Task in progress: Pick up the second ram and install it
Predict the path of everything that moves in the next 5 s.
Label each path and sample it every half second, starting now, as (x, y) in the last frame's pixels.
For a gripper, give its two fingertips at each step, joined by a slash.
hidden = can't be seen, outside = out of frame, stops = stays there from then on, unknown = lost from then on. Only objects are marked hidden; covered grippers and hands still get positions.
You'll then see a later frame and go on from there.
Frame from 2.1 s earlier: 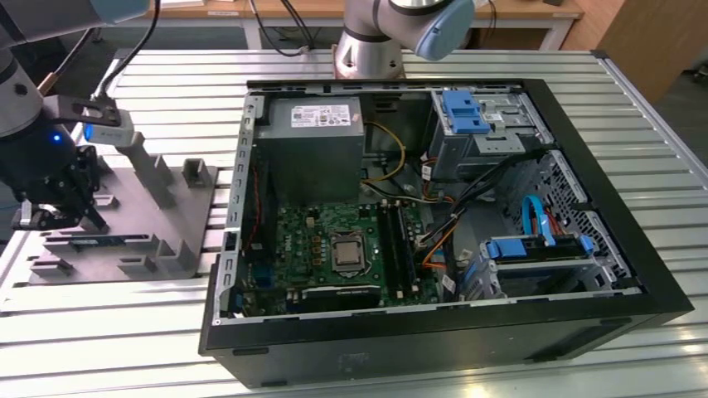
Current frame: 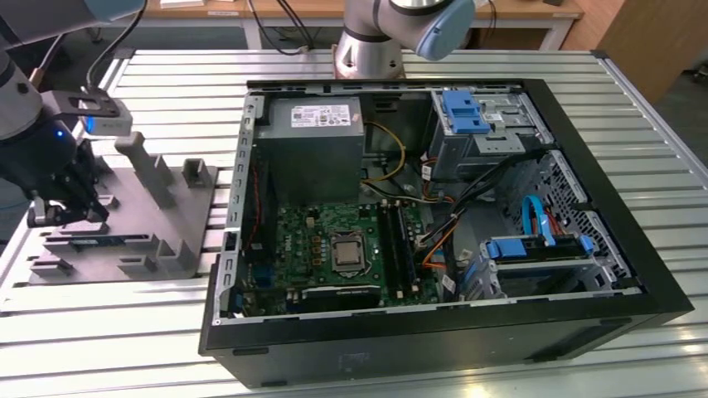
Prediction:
gripper: (103, 224)/(103, 224) (100, 226)/(100, 226) (96, 230)/(95, 230) (99, 234)/(99, 234) (101, 237)/(101, 237) (101, 236)/(101, 238) (103, 230)/(99, 243) (104, 235)/(101, 247) (107, 238)/(104, 251) (110, 241)/(107, 254) (111, 242)/(108, 255)

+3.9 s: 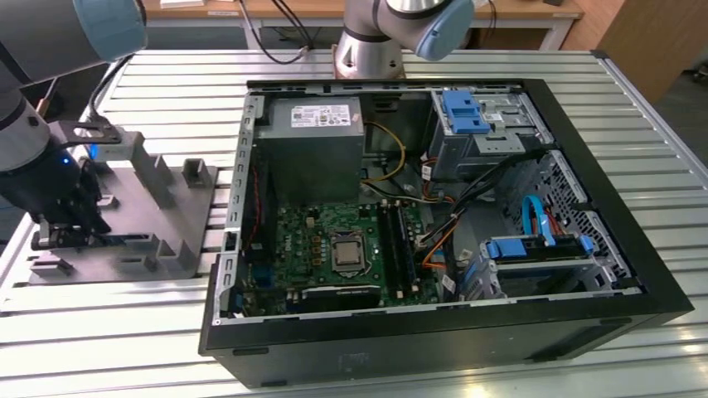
RAM stick: (98, 242) (98, 242) (98, 242) (98, 242) (98, 241) (98, 241) (98, 241) (96, 239) (93, 237) (87, 231) (83, 226)
gripper: (106, 238)/(103, 250) (109, 241)/(106, 253) (111, 242)/(108, 255) (111, 243)/(108, 255) (110, 247)/(109, 250) (110, 247)/(109, 250) (110, 248)/(109, 250) (110, 248)/(110, 250) (106, 243)/(105, 246) (99, 236)/(99, 239) (96, 232)/(95, 235)

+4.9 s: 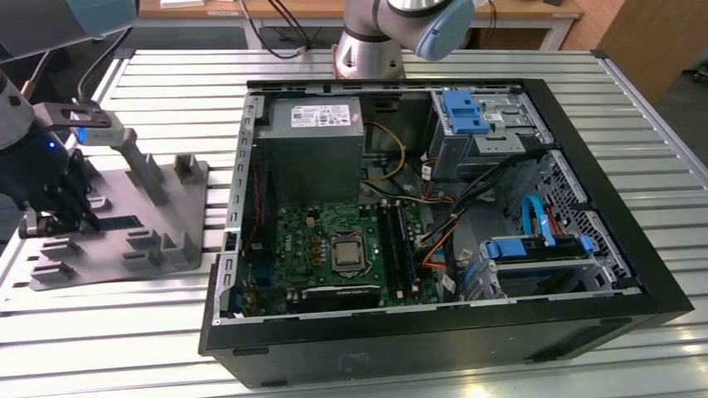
RAM stick: (83, 227) (81, 225) (79, 222) (76, 220) (74, 218) (72, 215) (70, 212) (68, 210) (66, 208) (64, 205) (61, 203)
gripper: (97, 233)/(96, 236) (94, 231)/(94, 233) (93, 229)/(92, 232) (91, 227)/(90, 229) (89, 225)/(88, 228) (87, 223)/(86, 225) (85, 220)/(84, 223) (83, 218)/(82, 221) (80, 216)/(80, 218) (78, 213)/(77, 216) (76, 211)/(75, 214)

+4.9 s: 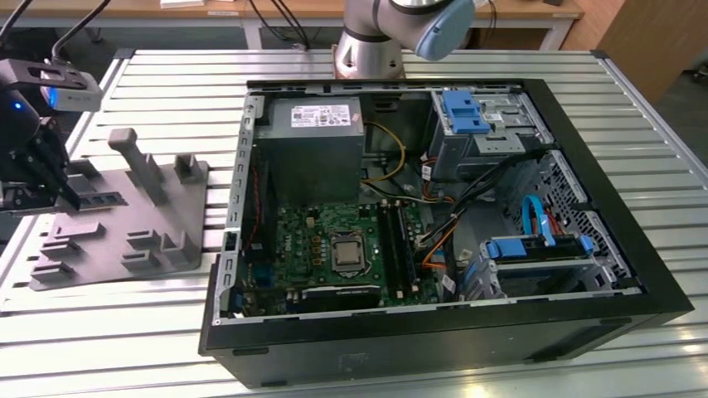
RAM stick: (62, 203) (59, 201) (57, 198) (54, 196) (48, 189) (39, 181) (30, 172) (23, 165) (18, 158) (13, 152) (8, 147)
gripper: (77, 211)/(76, 214) (74, 209)/(73, 212) (72, 207)/(71, 210) (68, 203)/(67, 206) (62, 197)/(61, 200) (53, 188)/(52, 191) (46, 181)/(45, 184) (40, 175)/(38, 178) (34, 168)/(32, 171) (26, 161)/(24, 164) (24, 158)/(22, 161)

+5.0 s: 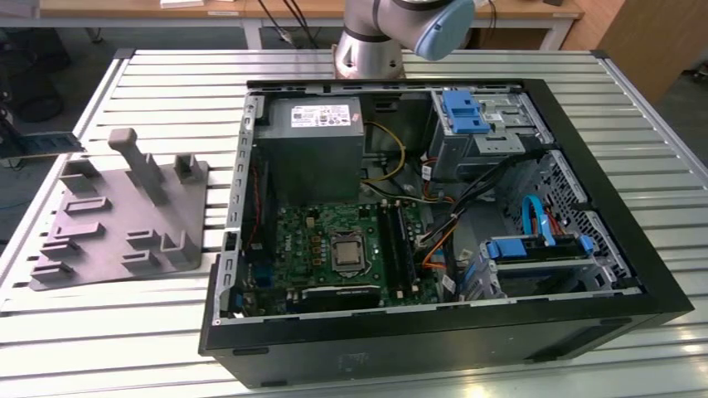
RAM stick: (8, 147) (26, 147) (44, 147) (62, 146) (80, 146) (103, 146) (127, 145) (150, 144) (173, 142) (195, 142) (217, 141)
gripper: (24, 158)/(22, 161) (28, 158)/(26, 161) (50, 157)/(49, 160) (73, 157)/(72, 160) (96, 156)/(95, 159) (118, 155)/(117, 158) (140, 154)/(140, 157) (163, 154)/(162, 157) (184, 153)/(184, 156) (206, 152)/(205, 155) (227, 152)/(227, 155)

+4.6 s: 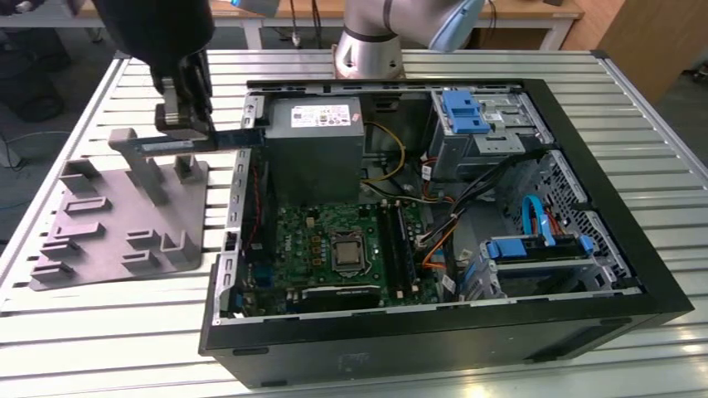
RAM stick: (199, 142) (221, 141) (243, 141) (265, 141) (287, 140) (308, 140) (327, 139) (346, 139) (364, 139) (375, 140) (375, 145)
gripper: (210, 152)/(210, 155) (231, 152)/(231, 154) (252, 151)/(252, 154) (273, 150)/(273, 153) (294, 150)/(294, 153) (314, 149)/(315, 152) (335, 149)/(335, 151) (355, 148)/(356, 151) (374, 148)/(375, 150) (379, 147)/(380, 150) (380, 151)/(381, 154)

